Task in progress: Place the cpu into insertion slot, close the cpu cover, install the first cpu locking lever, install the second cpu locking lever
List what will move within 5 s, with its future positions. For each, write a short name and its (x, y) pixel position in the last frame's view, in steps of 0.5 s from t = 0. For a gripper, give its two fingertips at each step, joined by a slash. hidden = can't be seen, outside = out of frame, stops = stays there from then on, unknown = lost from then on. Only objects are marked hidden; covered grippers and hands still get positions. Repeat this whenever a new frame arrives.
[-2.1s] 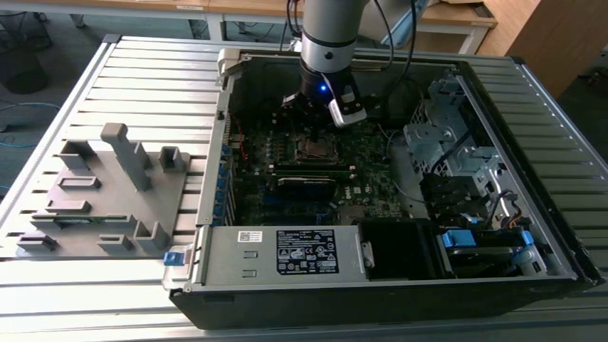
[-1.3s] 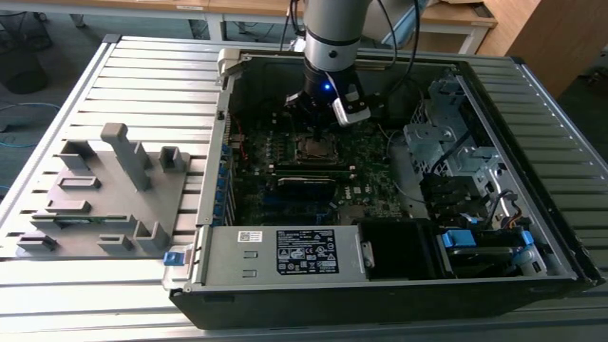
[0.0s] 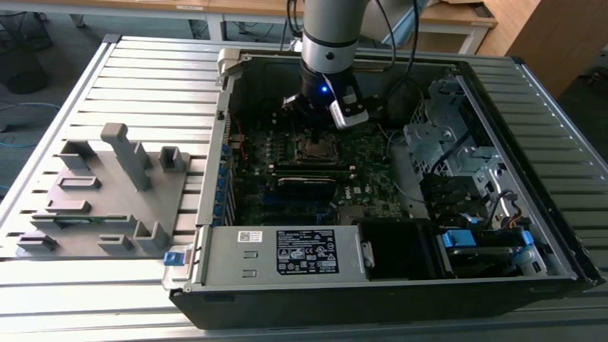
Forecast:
gripper: (315, 142)/(315, 142) (310, 143)/(310, 143) (306, 144)/(306, 144) (304, 146)/(304, 146) (303, 148)/(303, 148) (303, 148)/(303, 148) (303, 149)/(303, 149) (303, 148)/(303, 148) (303, 147)/(303, 147) (304, 144)/(304, 144) (304, 142)/(304, 142)

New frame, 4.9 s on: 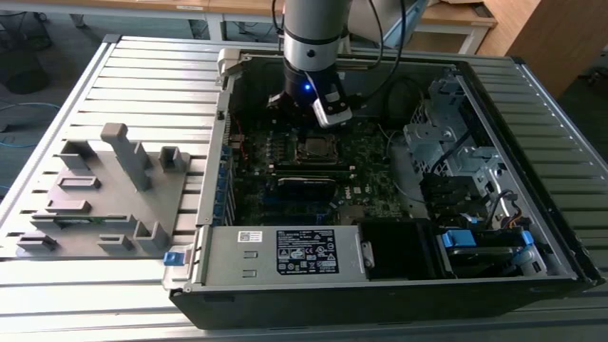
gripper: (304, 142)/(304, 142) (307, 142)/(307, 142) (313, 142)/(313, 142) (318, 141)/(317, 141) (318, 140)/(318, 140) (320, 140)/(320, 140) stops

